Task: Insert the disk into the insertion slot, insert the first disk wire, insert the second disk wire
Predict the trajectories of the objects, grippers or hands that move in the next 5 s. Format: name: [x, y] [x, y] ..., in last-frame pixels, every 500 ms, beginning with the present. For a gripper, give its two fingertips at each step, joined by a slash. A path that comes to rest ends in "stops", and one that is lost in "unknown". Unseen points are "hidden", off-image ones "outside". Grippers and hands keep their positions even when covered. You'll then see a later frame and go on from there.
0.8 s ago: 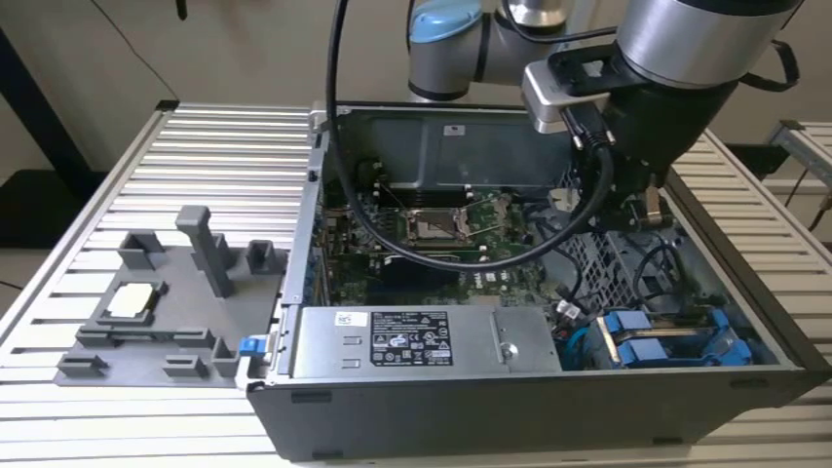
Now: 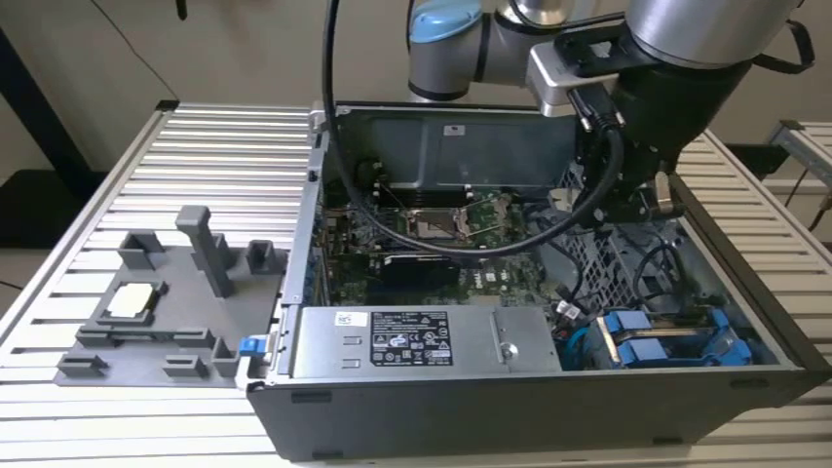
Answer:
gripper: [587, 214]/[591, 221] [585, 213]/[593, 230] [593, 216]/[602, 233] [594, 221]/[602, 238] [596, 222]/[605, 239] [597, 223]/[606, 240] [599, 227]/[603, 236] [603, 230]/[607, 239] [612, 244]/[614, 249] [622, 260]/[625, 265] [629, 267]/[632, 272]

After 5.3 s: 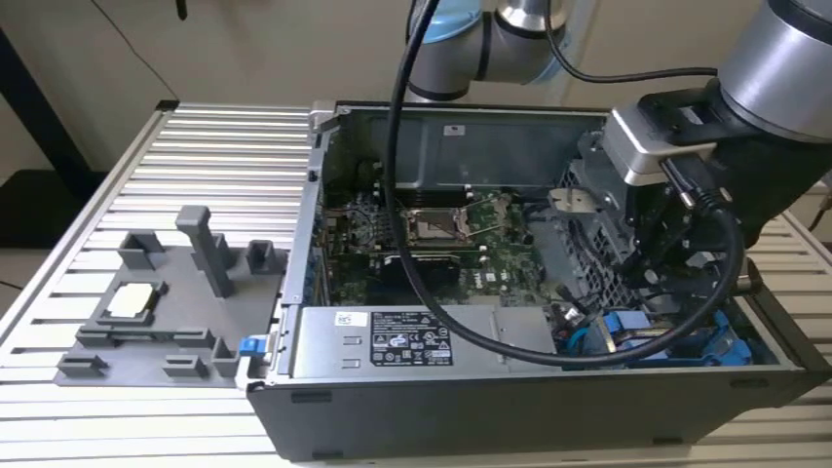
gripper: [634, 273]/[637, 279] [644, 286]/[647, 291] [651, 290]/[654, 296] [662, 294]/[665, 300] [669, 299]/[672, 304] [675, 302]/[678, 307] [674, 303]/[678, 309] [671, 307]/[675, 313] [670, 301]/[677, 315] [674, 297]/[682, 311] [683, 285]/[691, 299]

